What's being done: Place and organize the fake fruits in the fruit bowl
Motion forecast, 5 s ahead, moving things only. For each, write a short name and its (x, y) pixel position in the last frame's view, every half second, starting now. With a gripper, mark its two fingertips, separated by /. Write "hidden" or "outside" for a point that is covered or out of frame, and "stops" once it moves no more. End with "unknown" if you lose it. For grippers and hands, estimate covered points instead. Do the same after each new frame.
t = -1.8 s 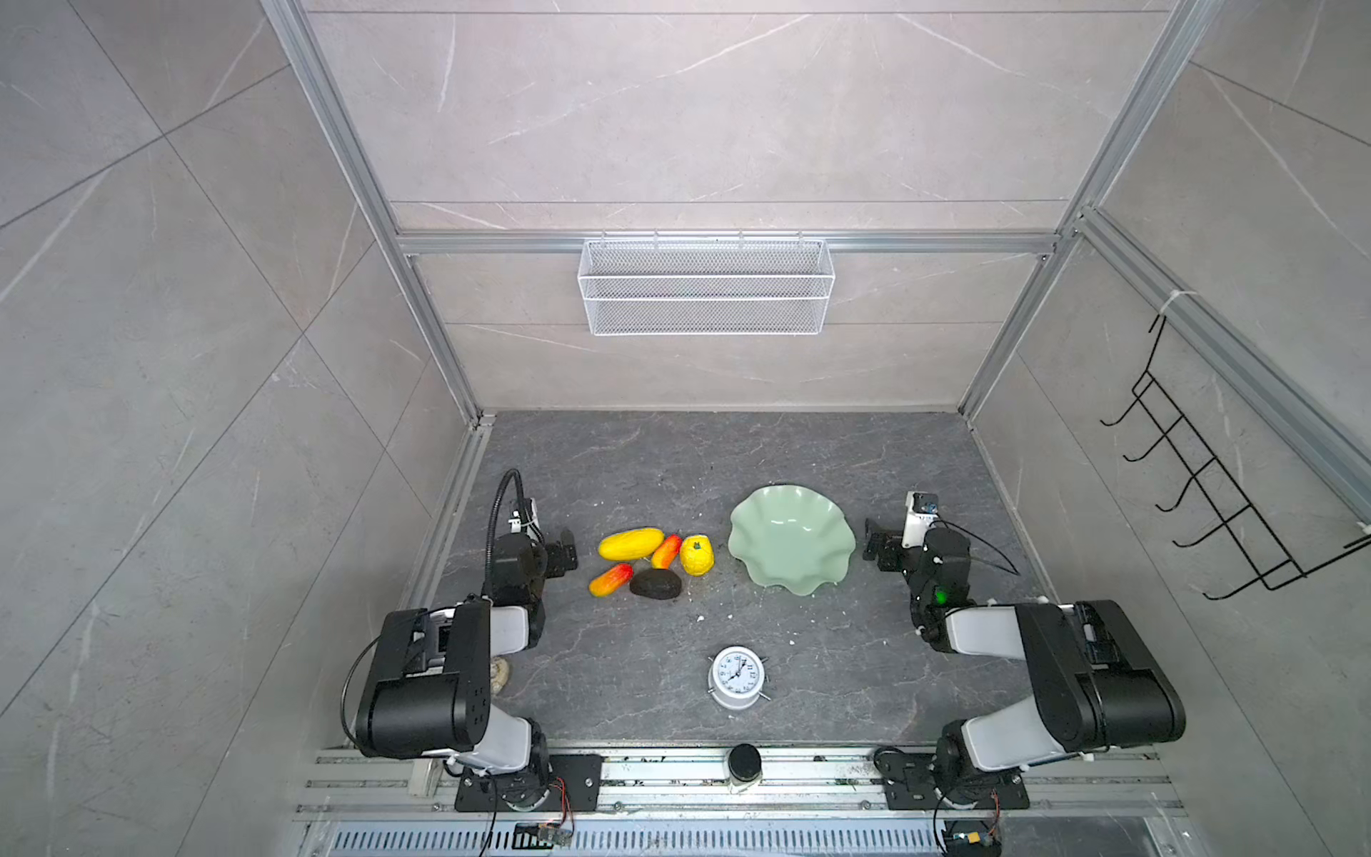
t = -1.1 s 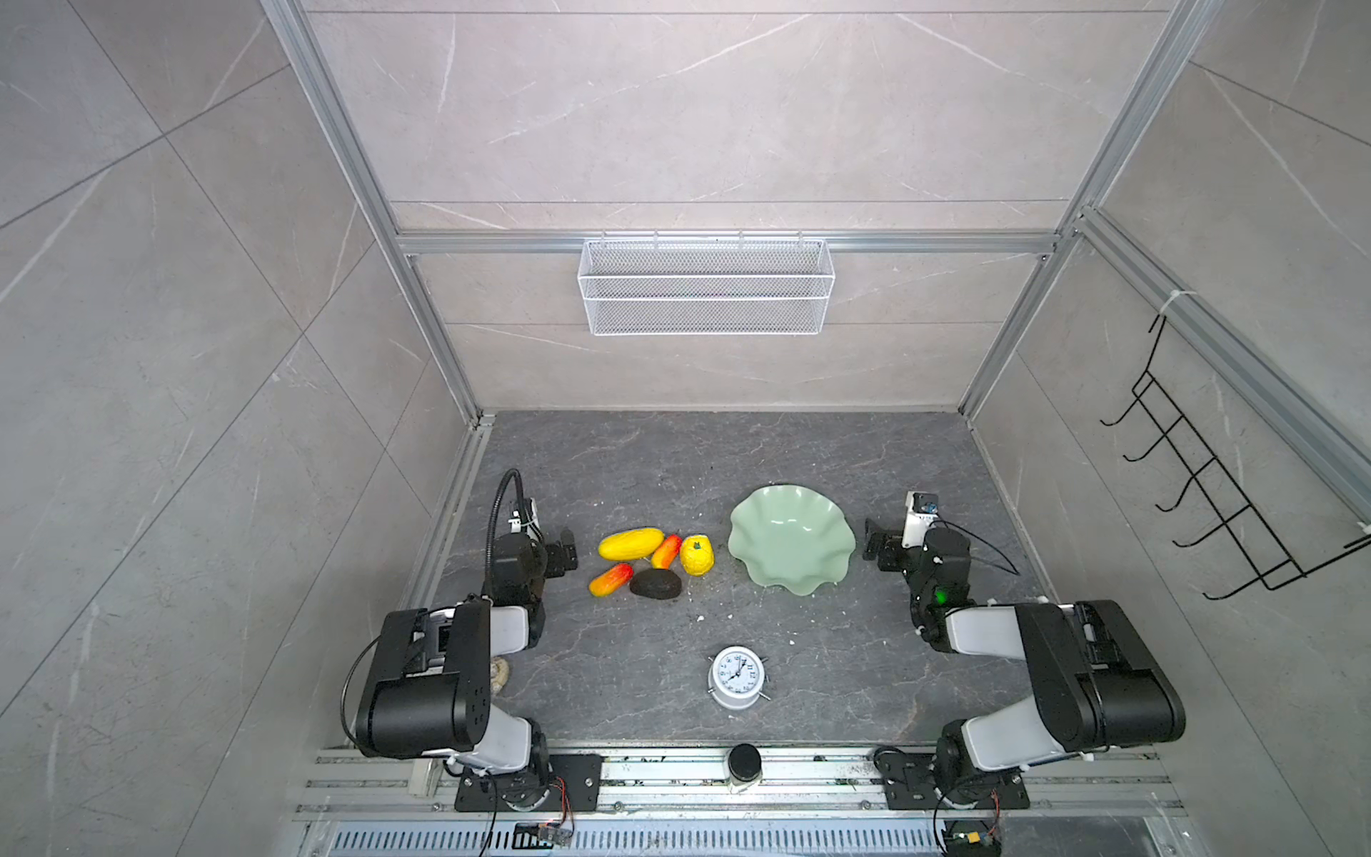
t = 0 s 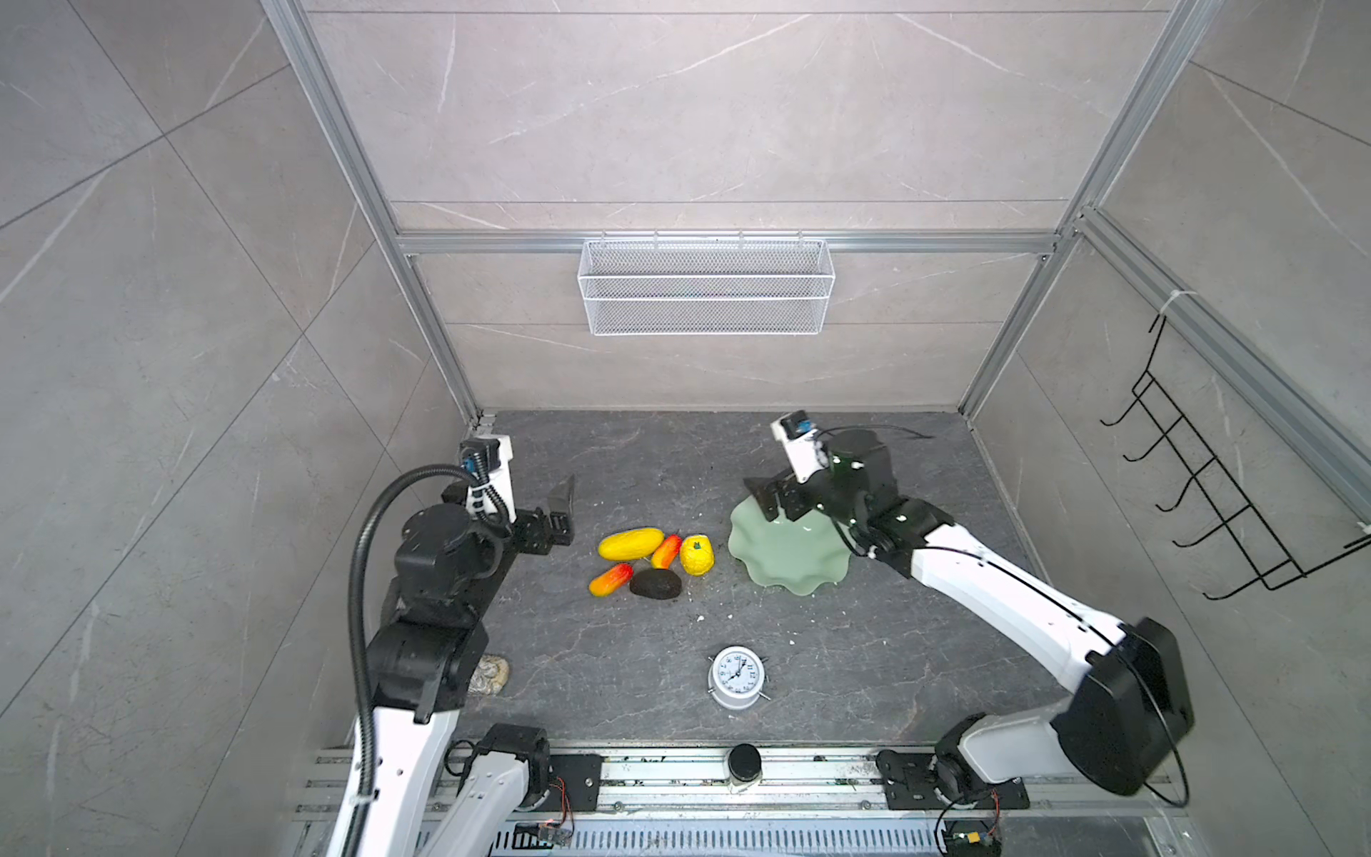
yellow apple: (696, 555) (696, 555) (696, 555) (696, 557) (698, 555) (745, 503) (768, 509) (769, 523) stops
left gripper: (574, 476)/(570, 486) (581, 527)/(577, 536) (587, 568)/(583, 576) stops
right gripper: (743, 482)/(765, 476) (708, 525)/(733, 515) (680, 562)/(708, 548) (683, 564)/(707, 551) (685, 560)/(709, 547) (735, 508)/(757, 493) (758, 512)/(779, 499) (759, 525)/(780, 512) (756, 528)/(781, 514) (742, 523)/(768, 508) (683, 501)/(704, 486)

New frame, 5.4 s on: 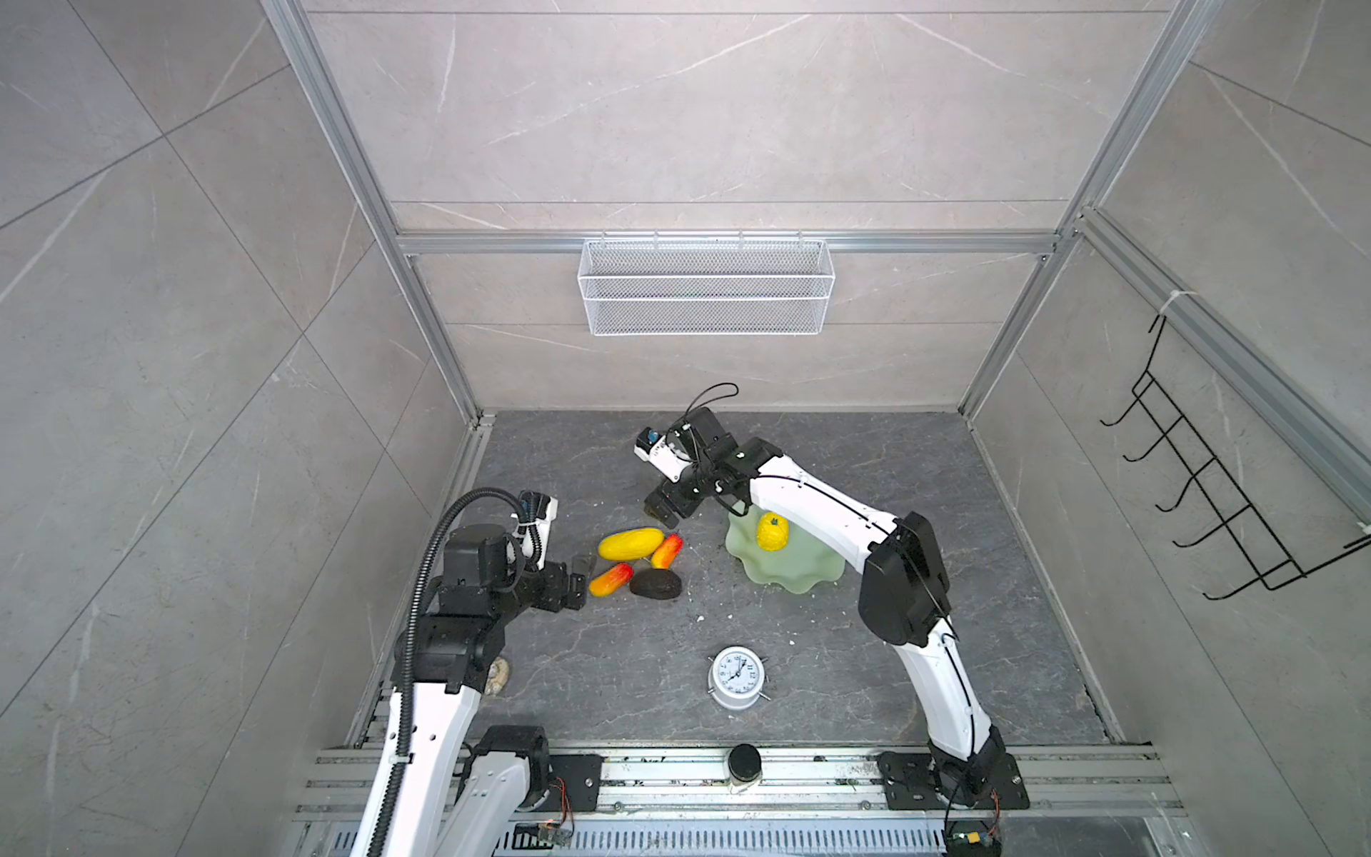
long yellow mango: (630, 544) (630, 544) (630, 546) (629, 538) (624, 518) (676, 482) (777, 475) (804, 508) (802, 525) (803, 542) (803, 542)
right gripper: (647, 510)/(666, 493) (628, 527)/(645, 510) (628, 549)/(645, 531) (629, 547)/(645, 528) (627, 528)/(643, 509) (678, 492)/(696, 476) (777, 486)/(795, 474) (801, 517)/(818, 507) (789, 513)/(812, 505) (758, 506)/(785, 496) (668, 573)/(689, 557)

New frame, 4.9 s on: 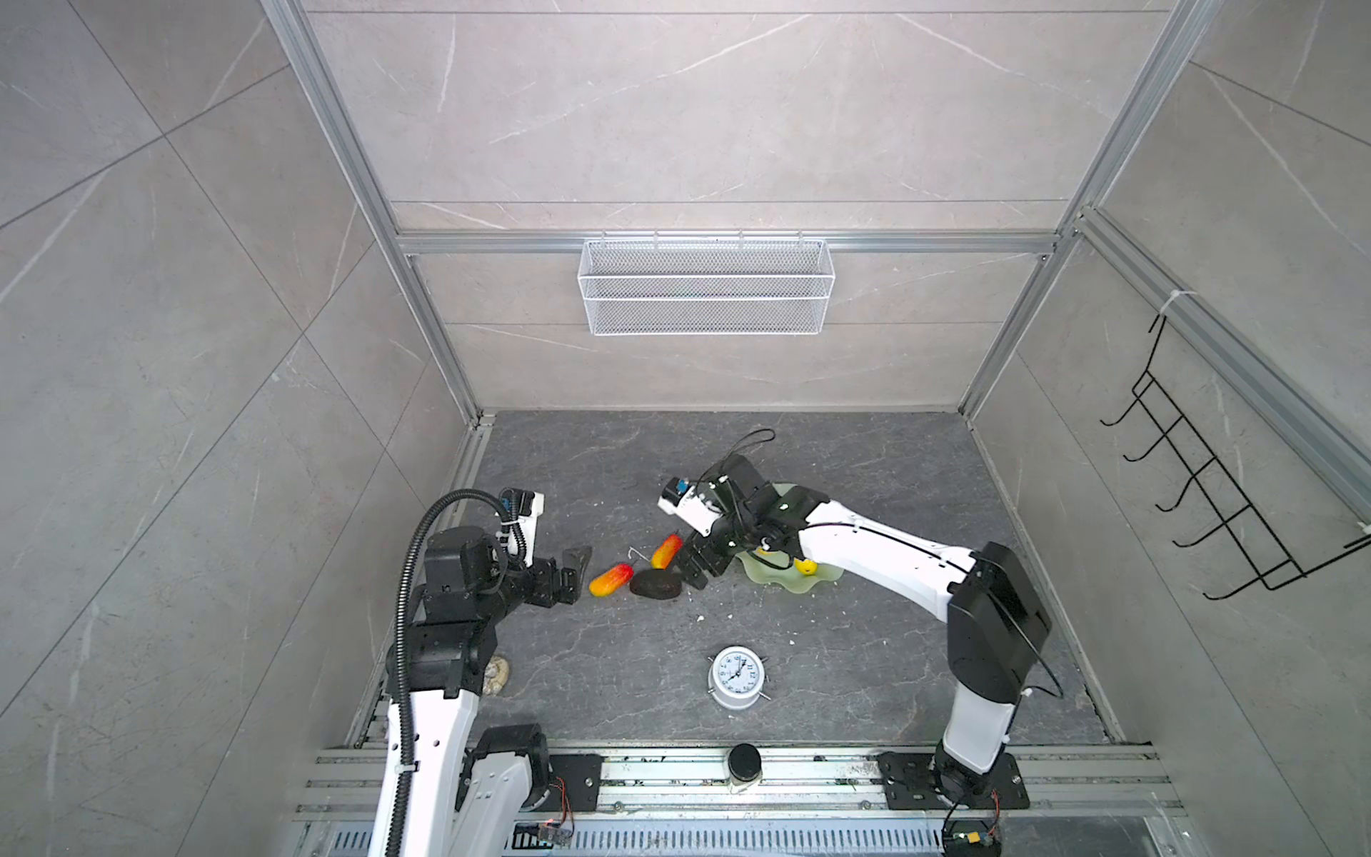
dark avocado: (655, 583) (656, 583) (657, 581) (686, 559) (743, 542) (772, 549) stops
right gripper: (673, 568)/(694, 553) (653, 591)/(672, 572) (652, 591)/(671, 571) (681, 570)/(699, 549) (739, 553)/(756, 535) (767, 559)/(785, 541) (764, 563)/(786, 545) (752, 557)/(779, 536) (721, 548)/(746, 529) (656, 552)/(675, 535) (655, 557)/(672, 540)

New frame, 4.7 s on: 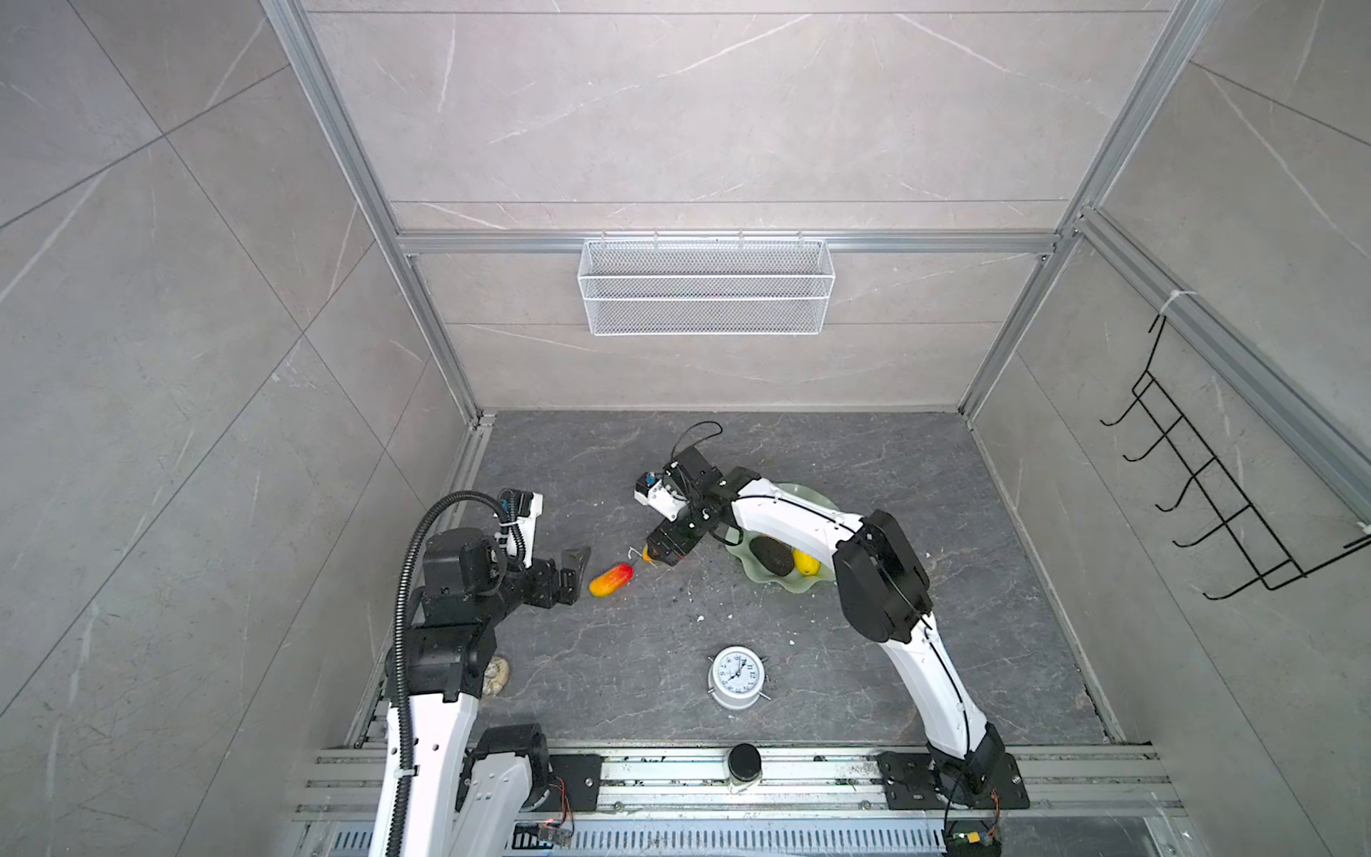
small red-orange mango: (664, 551) (668, 548) (699, 528) (748, 510) (756, 524) stops
small red-orange mango: (611, 578) (611, 578) (611, 578) (611, 578) (611, 578) (611, 578) (611, 578) hidden (606, 578) (611, 581) (698, 531)
right gripper: (649, 557)/(668, 540) (658, 557)/(675, 540) (694, 539)/(709, 522) (746, 519)/(760, 503) (752, 534)/(768, 518) (716, 539)/(736, 522) (638, 576)/(657, 556) (596, 591)/(615, 570) (603, 590)/(616, 570) (613, 592)/(623, 572) (699, 543)/(712, 527)

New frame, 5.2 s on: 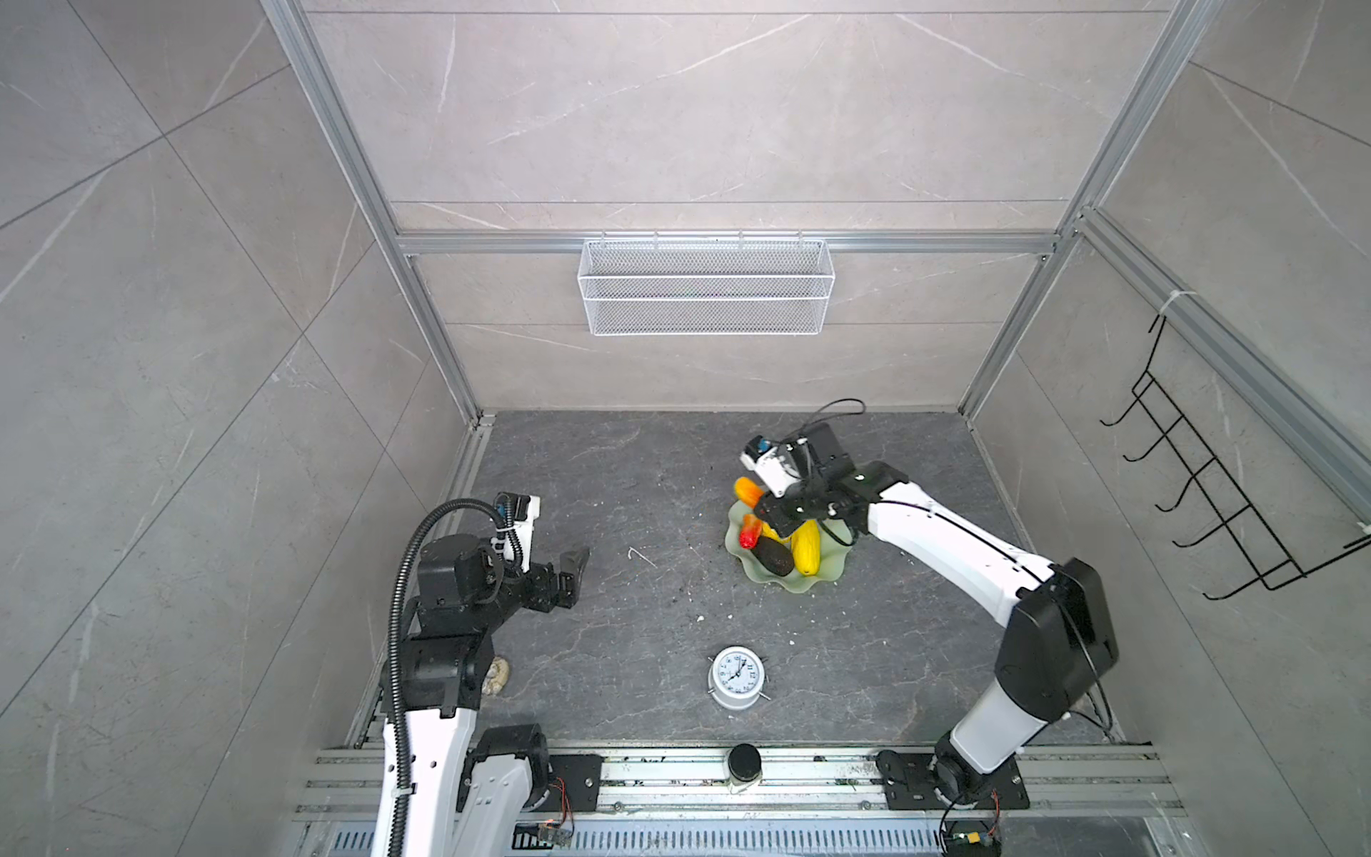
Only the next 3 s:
small red-orange mango: (754, 497) (809, 506) (820, 521) stops
right gripper: (754, 510)/(769, 495) (804, 517)/(821, 506) (811, 529)/(831, 520) (820, 504)/(843, 495) (879, 505)/(896, 498) (890, 525)/(897, 528) (882, 527)/(885, 536)

